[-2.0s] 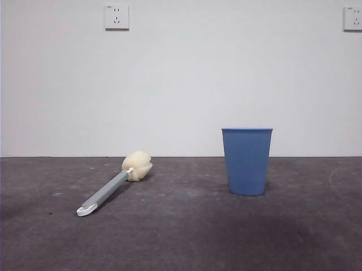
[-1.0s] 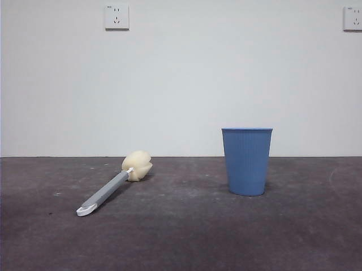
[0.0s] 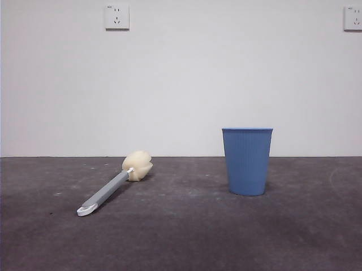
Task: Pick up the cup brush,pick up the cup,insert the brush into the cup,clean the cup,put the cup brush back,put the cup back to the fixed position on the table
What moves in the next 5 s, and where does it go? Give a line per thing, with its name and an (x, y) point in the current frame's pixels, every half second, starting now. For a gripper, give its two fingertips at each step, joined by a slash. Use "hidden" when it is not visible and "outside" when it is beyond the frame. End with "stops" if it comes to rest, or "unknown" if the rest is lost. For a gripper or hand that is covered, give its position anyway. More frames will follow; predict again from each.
cup brush with grey handle and cream sponge head: (116, 182) (116, 182) (116, 182) (116, 182) (116, 183) (115, 152) (85, 64) (69, 42) (68, 46) stops
left gripper: outside (3, 81)/(47, 48) (48, 139)/(97, 125) (71, 187)/(123, 188) (85, 198)/(109, 203) (83, 166)/(97, 170) (44, 75)/(55, 79) (20, 56)/(31, 55) (13, 59)/(25, 58) stops
right gripper: outside outside outside outside outside outside (286, 54)/(336, 88) (250, 117)/(303, 133) (224, 148)/(273, 155) (222, 161)/(267, 166) (218, 148)/(256, 153)

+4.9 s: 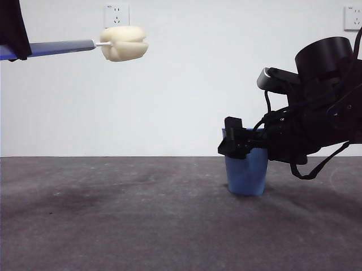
cup brush with grey handle and cream sponge head: (68, 47) (70, 49) (76, 92) (115, 108) (127, 132) (127, 143) (138, 147) (136, 152) (123, 140) (145, 132) (146, 144)
blue ribbed plastic cup: (246, 161) (238, 138) (306, 145) (293, 144) (285, 141) (284, 140) (265, 138) (268, 141) (280, 140) (266, 136) (258, 131)
left gripper: (12, 60)/(24, 59) (8, 62)/(19, 61) outside (16, 116)/(11, 123) (21, 148)/(18, 155) (11, 162)/(6, 169) (59, 159)/(55, 168) (58, 160)/(54, 169) (26, 143)/(21, 151) (79, 134)/(76, 142) (73, 154)/(70, 163)
right gripper: (219, 151)/(257, 156) (210, 131)/(250, 132) (276, 164)/(288, 145) (281, 178)/(282, 146) (280, 180)/(278, 144) (278, 181)/(276, 144) (262, 184)/(260, 143) (268, 187)/(264, 145) (278, 184)/(275, 145) (263, 182)/(261, 141) (254, 178)/(253, 137)

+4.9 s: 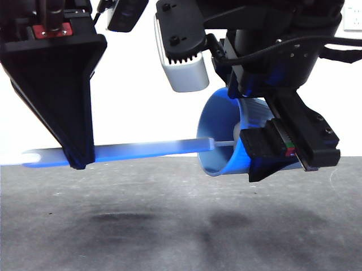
cup brush with grey handle and cream sponge head: (152, 149) (107, 110) (85, 68) (111, 120) (120, 177) (122, 181) stops
blue ribbed plastic cup: (253, 133) (293, 118) (312, 35) (311, 3) (312, 5) (310, 8) (262, 47) (251, 116) (245, 158) (244, 161) (244, 161)
left gripper: (81, 159)/(79, 168) (13, 118)/(9, 124) (35, 81)/(44, 85) (81, 137)/(95, 139) (93, 195)/(107, 198) (94, 197)/(131, 194) (85, 129)/(118, 118) (56, 67)/(88, 50) (40, 31)/(70, 10) (38, 33)/(68, 12) (35, 35)/(66, 14)
right gripper: (251, 181)/(249, 138) (276, 157)/(281, 128) (270, 50)/(313, 27) (270, 1)/(339, 0) (270, 0)/(340, 0) (269, 1)/(338, 1) (226, 36)/(285, 38) (221, 106)/(268, 108) (218, 149)/(257, 151) (215, 157)/(264, 157) (228, 127)/(275, 129)

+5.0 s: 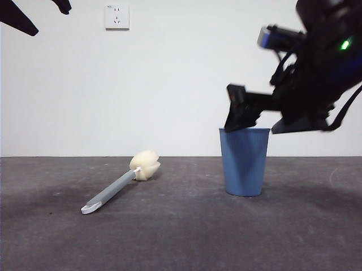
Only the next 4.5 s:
left gripper: (36, 34)/(67, 14) (17, 48)/(46, 24) (0, 56)/(30, 34) outside outside outside outside outside outside outside
right gripper: (226, 130)/(273, 131) (282, 56)/(336, 88) (314, 15)/(361, 42) (314, 15)/(361, 42) (314, 15)/(361, 43) (315, 16)/(361, 43) (315, 16)/(361, 43) (315, 16)/(361, 43) (315, 16)/(361, 43) (340, 20)/(361, 49)

